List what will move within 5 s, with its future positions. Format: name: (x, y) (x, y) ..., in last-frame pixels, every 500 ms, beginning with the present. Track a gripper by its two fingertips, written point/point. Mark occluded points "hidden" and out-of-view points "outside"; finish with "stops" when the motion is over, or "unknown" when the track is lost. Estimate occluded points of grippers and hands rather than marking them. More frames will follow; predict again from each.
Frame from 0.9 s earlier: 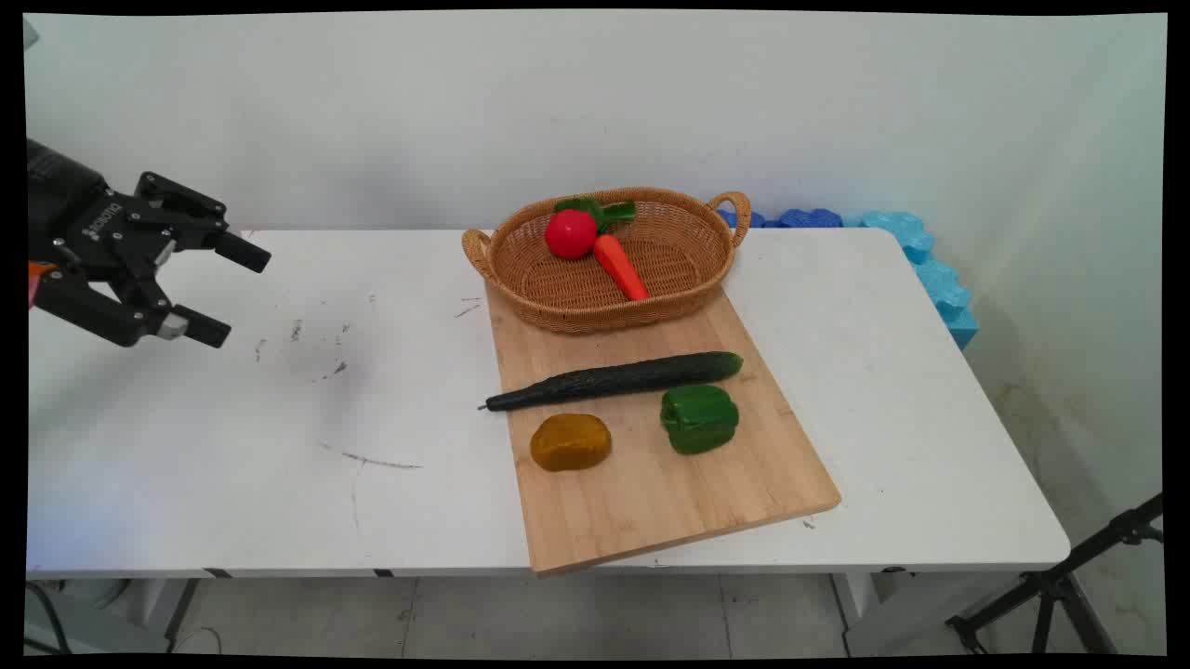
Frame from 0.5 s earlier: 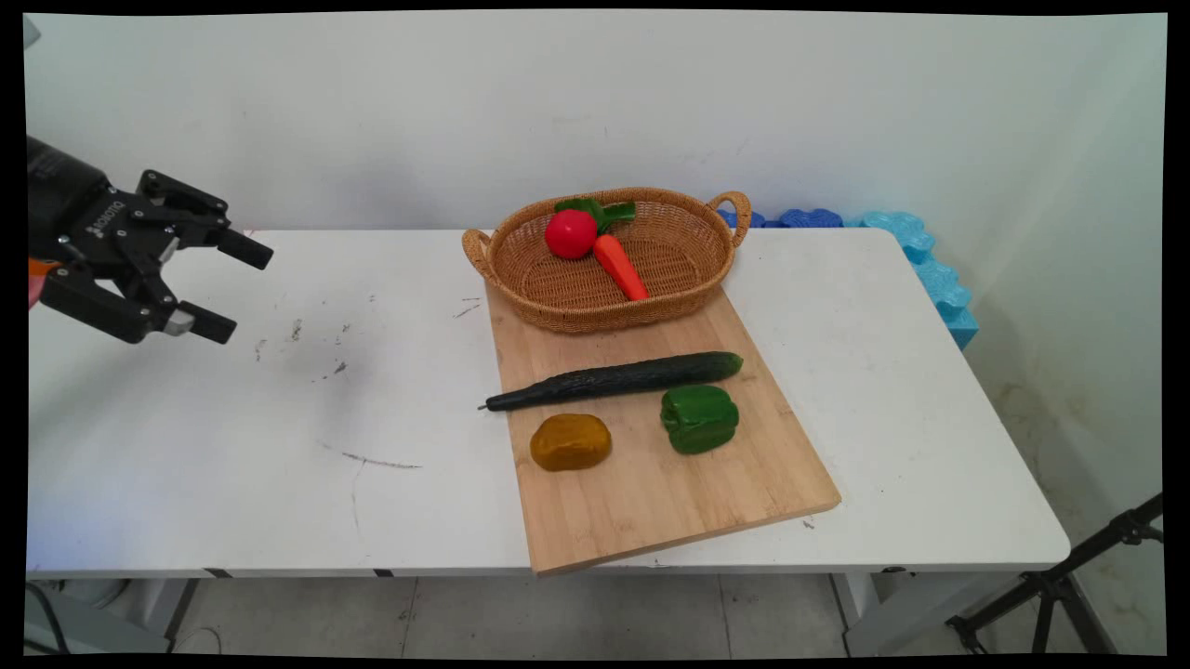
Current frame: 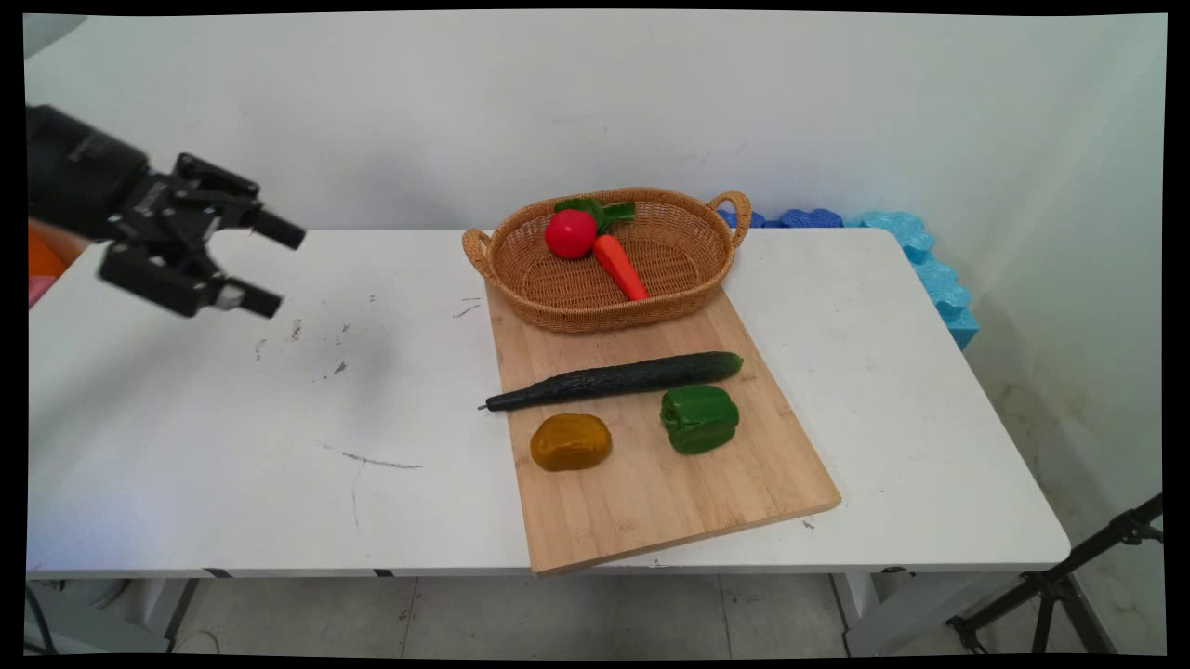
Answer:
dark green cucumber: (615, 379) (615, 379) (615, 379) (615, 379) (615, 379) (615, 379) (618, 373) (621, 366) (627, 308) (624, 227) (608, 202)
black two-finger gripper: (299, 240)/(275, 307) (421, 235)/(427, 293) (523, 286)/(535, 327) (592, 337)/(601, 367) (606, 355)/(615, 383) (610, 365)/(617, 393) (608, 359)/(615, 383) (607, 351)/(612, 372) (614, 294)/(619, 312) (615, 211)/(621, 227) (609, 190)/(616, 205)

